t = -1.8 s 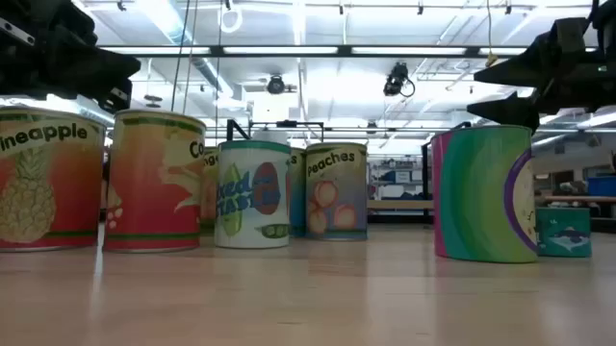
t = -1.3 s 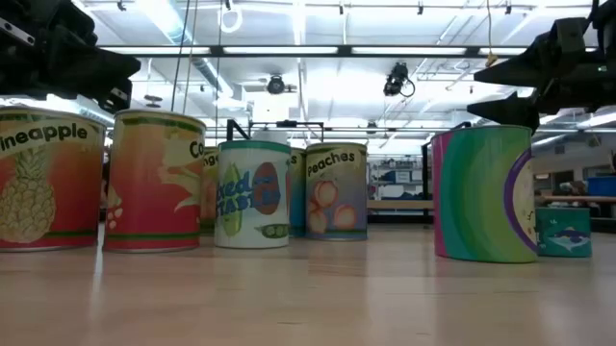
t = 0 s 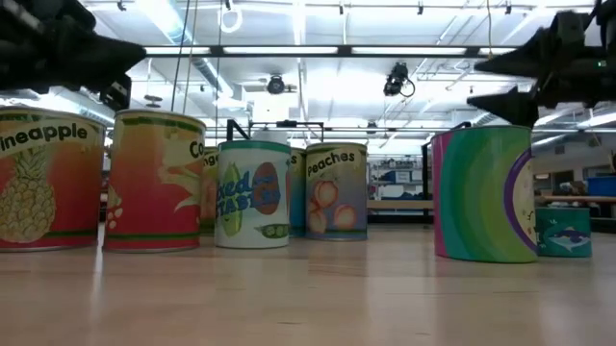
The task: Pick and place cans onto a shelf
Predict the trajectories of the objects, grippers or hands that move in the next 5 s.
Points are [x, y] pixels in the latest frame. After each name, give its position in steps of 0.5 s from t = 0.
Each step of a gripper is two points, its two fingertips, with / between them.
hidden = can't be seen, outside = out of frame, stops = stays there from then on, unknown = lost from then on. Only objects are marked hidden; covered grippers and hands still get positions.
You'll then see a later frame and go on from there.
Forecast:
peaches can: [337, 191] [337, 191] [337, 191] [337, 191] [337, 191] [337, 191] [337, 191] [337, 191] [336, 191] [340, 190] [341, 156]
robot's left gripper: [145, 53]/[143, 51] [148, 11]/[147, 8] outside [164, 2]/outside [183, 13]/[182, 10] [192, 32]/[185, 16] [192, 37]/[187, 22] stops
robot's right gripper: [471, 69]/[466, 100] [473, 42]/[470, 75] [450, 74]/[458, 95] [434, 50]/[436, 69] [415, 58]/[412, 78] [364, 105]/[364, 118] [352, 111]/[345, 124] [379, 172]/[371, 174] [341, 193]/[344, 196] [329, 201]/[332, 202] [352, 152]/[350, 152]

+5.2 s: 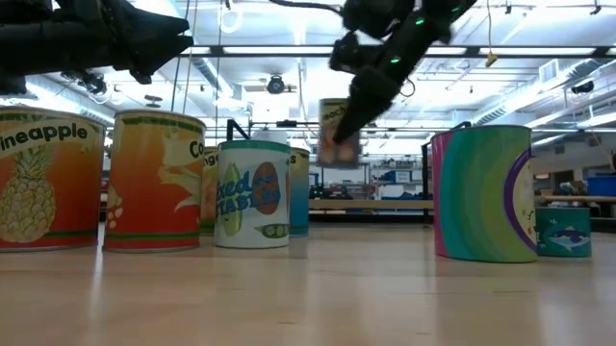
peaches can: [340, 134] [296, 140] hidden hidden hidden hidden hidden hidden hidden hidden hidden
robot's left gripper: [193, 40]/[188, 24] [194, 45]/[190, 30] [194, 47]/[191, 32] [194, 48]/[191, 34] [194, 49]/[192, 35] [194, 50]/[192, 36] [194, 54]/[193, 40] [193, 75]/[196, 66] [193, 85]/[196, 77] stops
robot's right gripper: [333, 140]/[334, 141] [282, 150]/[283, 150] [269, 176]/[272, 178] [279, 177]/[282, 176] [275, 172]/[278, 171] [288, 177]/[292, 171] [303, 174]/[305, 170] [303, 150]/[295, 155] [345, 142]/[331, 152] [344, 128]/[333, 132] [330, 174]/[323, 171]

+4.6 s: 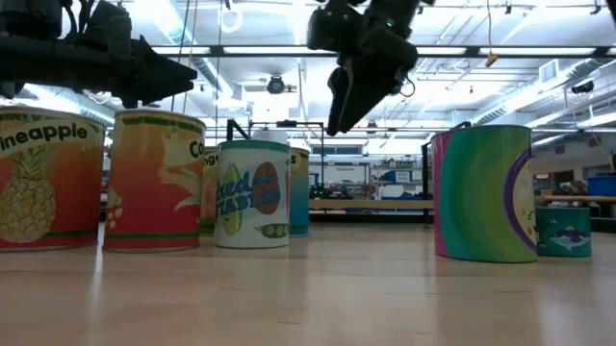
blue and yellow can: [281, 192] [280, 192] [279, 192] [282, 180] [291, 150] hidden hidden hidden hidden hidden hidden
robot's left gripper: [193, 85]/[196, 74] [193, 86]/[196, 75] [193, 86]/[196, 75] [193, 86]/[196, 75] [193, 86]/[196, 75] [193, 85]/[196, 73] [193, 82]/[196, 70] [194, 83]/[197, 71] [194, 83]/[196, 71] [194, 83]/[197, 71] [191, 97]/[196, 88]
robot's right gripper: [342, 133]/[331, 136] [324, 172]/[319, 170] [286, 197]/[290, 195] [274, 183]/[279, 183] [284, 142]/[288, 141] [266, 137]/[274, 138] [257, 159]/[266, 158] [267, 164]/[275, 163] [286, 173]/[293, 167] [285, 171]/[293, 164] [286, 162]/[284, 162]

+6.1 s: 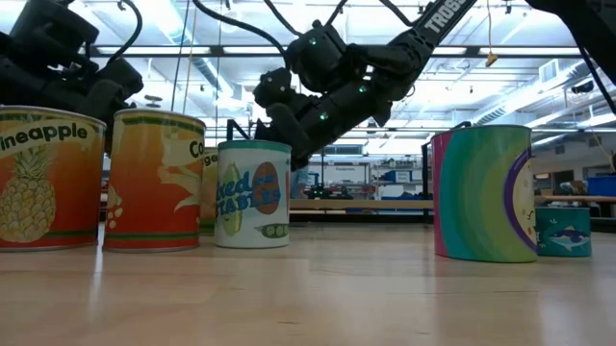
yellow-green oranges can: [213, 191] [213, 191] [227, 179] [284, 135] [313, 160] [303, 174] stops
robot's left gripper: [176, 158]/[177, 153] [181, 168]/[181, 164] [185, 161]/[184, 156] [186, 158]/[186, 153] [188, 153]/[188, 148] stops
robot's right gripper: [225, 175]/[236, 181] [217, 158]/[228, 166] [232, 148]/[239, 156] [286, 101]/[289, 106] [311, 136]/[317, 139] [297, 152]/[302, 155] [313, 171]/[318, 169] [324, 178]/[330, 169] [319, 164]/[320, 166] [314, 149]/[315, 153] [317, 152]/[319, 157]

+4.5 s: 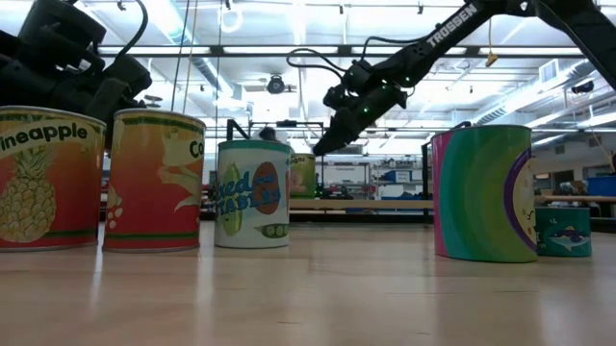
pineapple can: [45, 179] [45, 179] [45, 179] [45, 179] [45, 179] [45, 179] [45, 179] [47, 177] [56, 170] [66, 163] [99, 148]
robot's left gripper: [188, 153]/[188, 149] [188, 153]/[188, 149] [190, 150]/[189, 146] [190, 150]/[189, 146] [207, 102]/[204, 98] [155, 83]/[140, 67] outside outside [28, 186]/outside [71, 185]/[33, 174] [114, 147]/[93, 142]
robot's right gripper: [314, 149]/[315, 153] [317, 152]/[319, 157] [310, 157]/[313, 160] [315, 162]/[318, 165] [308, 141]/[306, 146] [277, 108]/[276, 115] [282, 93]/[286, 100] [282, 79]/[292, 90] [283, 76]/[293, 89] [287, 81]/[296, 92] [318, 101]/[319, 100]

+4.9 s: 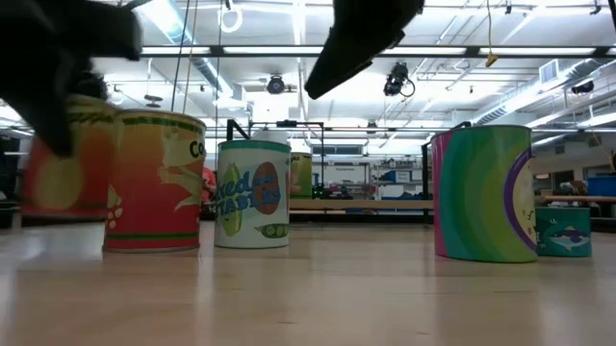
pineapple can: [73, 157] [195, 122] [280, 126] [321, 155] [323, 171] [320, 171] [318, 171] [315, 171] [309, 171] [301, 171] [301, 171]
robot's left gripper: [92, 161]/[67, 153] [209, 118]/[200, 111] [283, 130]/[286, 123] [321, 160]/[330, 158] [321, 173]/[331, 171] [317, 161]/[328, 167] [313, 127]/[326, 130] [312, 107]/[321, 107] [275, 111]/[283, 109] [240, 130]/[242, 126] [167, 117]/[155, 89]
robot's right gripper: [311, 94]/[314, 97] [334, 105]/[338, 107] [340, 134]/[343, 135] [371, 127]/[376, 125] [371, 127]/[372, 127] [371, 128]/[372, 128] [364, 132]/[367, 132] [336, 171]/[339, 171] [333, 173]/[335, 174] [328, 164]/[329, 167] [336, 168]/[333, 168]

